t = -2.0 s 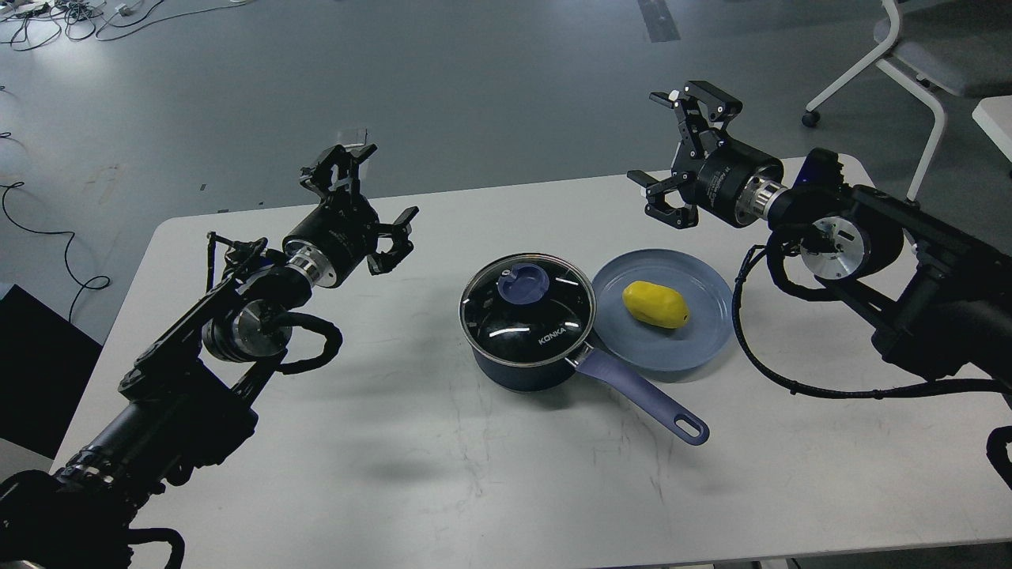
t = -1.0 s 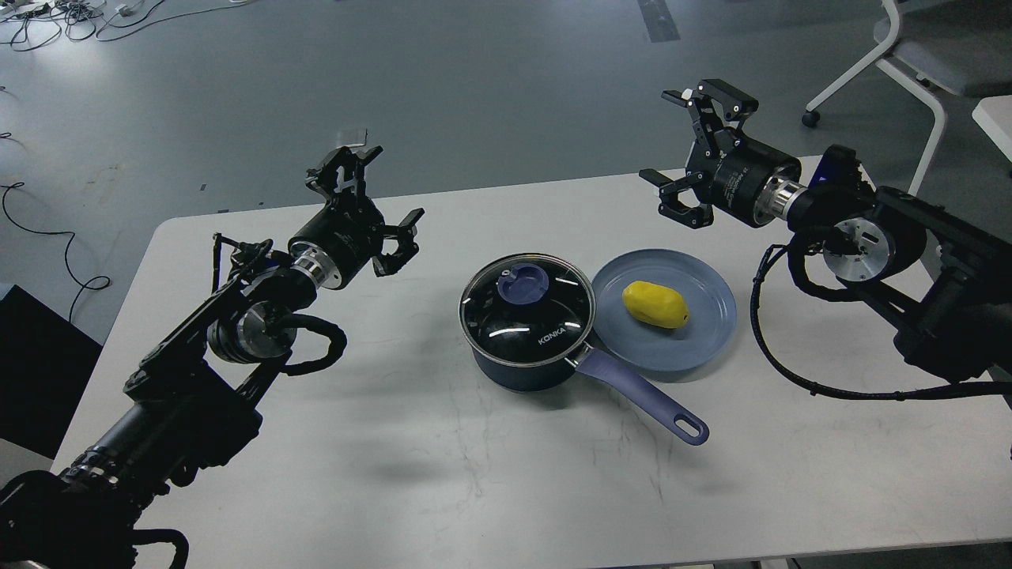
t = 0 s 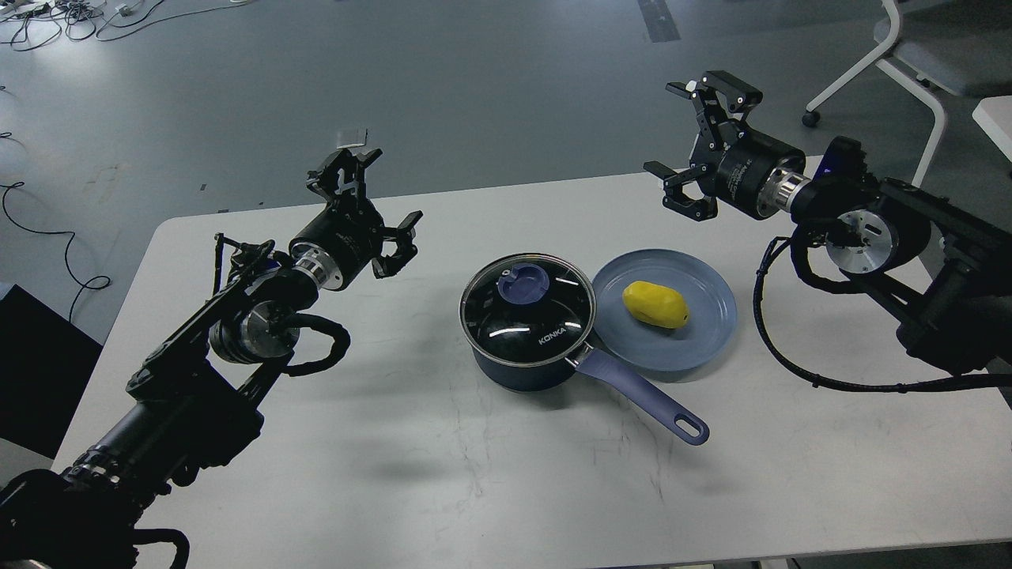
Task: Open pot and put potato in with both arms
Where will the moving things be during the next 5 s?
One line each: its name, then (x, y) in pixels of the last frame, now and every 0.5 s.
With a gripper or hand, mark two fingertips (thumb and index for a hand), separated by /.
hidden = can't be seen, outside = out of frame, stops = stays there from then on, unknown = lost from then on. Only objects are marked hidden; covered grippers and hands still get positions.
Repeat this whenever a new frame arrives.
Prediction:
glass lid with blue knob: (527, 307) (527, 307) (527, 307) (527, 307) (527, 307) (527, 307) (527, 307) (527, 307) (533, 310) (534, 300) (490, 246)
left robot hand: (421, 213)/(379, 152) (406, 133)/(393, 77) (516, 139)/(458, 118) (556, 268)/(520, 202) (535, 311)/(517, 241) (528, 316)/(515, 254) (526, 317)/(513, 259) (530, 314)/(521, 259) (533, 310)/(528, 261) (535, 299)/(528, 251) (504, 237)/(478, 196)
right robot hand: (645, 164)/(669, 85) (675, 165)/(699, 87) (708, 172)/(735, 96) (715, 186)/(740, 112) (716, 191)/(742, 118) (714, 201)/(736, 128) (720, 199)/(744, 126) stops
robot's left gripper: (376, 150)/(416, 205) (393, 61)/(393, 114) (533, 147)/(482, 123) (568, 271)/(531, 213) (563, 308)/(529, 254) (560, 319)/(525, 268) (556, 318)/(523, 270) (561, 313)/(531, 271) (561, 304)/(543, 278) (566, 297)/(548, 271) (509, 230)/(489, 203)
robot's right gripper: (667, 85)/(644, 159) (697, 86)/(673, 158) (736, 96)/(708, 165) (740, 111)/(713, 179) (740, 117)/(715, 185) (735, 127)/(712, 194) (742, 127)/(718, 193) (747, 127)/(724, 193) stops

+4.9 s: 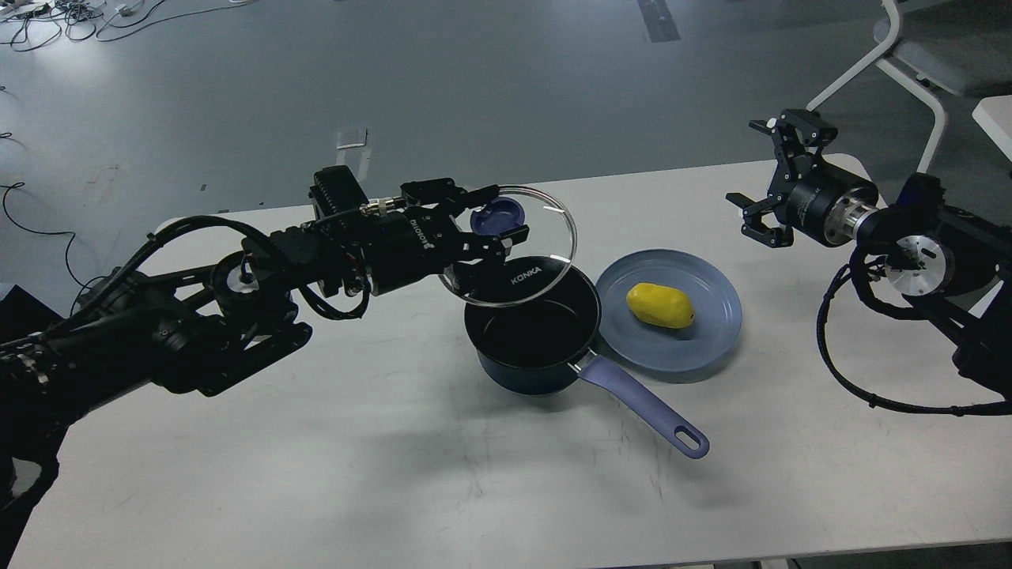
glass lid with blue knob: (508, 243) (366, 280) (347, 346) (356, 350) stops
yellow potato: (661, 305) (661, 305) (661, 305) (661, 305) (661, 305) (661, 305) (661, 305) (651, 306) (635, 270) (553, 270) (515, 304)
left robot hand: (522, 236)/(496, 193) (380, 266)/(352, 231) (361, 331)/(331, 300) (367, 314)/(332, 289) (350, 205)/(299, 197) (281, 117)/(286, 51) (278, 132)/(282, 68) (278, 144)/(283, 79) (281, 148)/(286, 85) (284, 151)/(289, 88) (287, 153)/(292, 90)
right robot hand: (727, 196)/(751, 123) (726, 201)/(749, 129) (726, 209)/(745, 138) (724, 212)/(740, 142) (712, 212)/(713, 146) (665, 249)/(654, 234) (639, 298)/(676, 265) (638, 310)/(663, 283) (624, 279)/(646, 253) (546, 280)/(564, 249) (527, 283)/(547, 240)
robot's left gripper: (528, 234)/(508, 207) (379, 275)/(357, 254) (372, 333)/(350, 314) (379, 339)/(348, 314) (374, 264)/(328, 248) (285, 45)/(281, 103) (279, 64)/(277, 122) (280, 78)/(278, 135) (282, 81)/(279, 138) (286, 83)/(283, 140) (289, 87)/(286, 143)
robot's right gripper: (750, 123)/(726, 190) (748, 127)/(726, 194) (743, 139)/(723, 205) (744, 141)/(725, 206) (735, 142)/(720, 208) (652, 234)/(697, 237) (634, 302)/(672, 275) (641, 316)/(660, 300) (628, 292)/(642, 277) (538, 277)/(551, 259) (517, 291)/(552, 253)

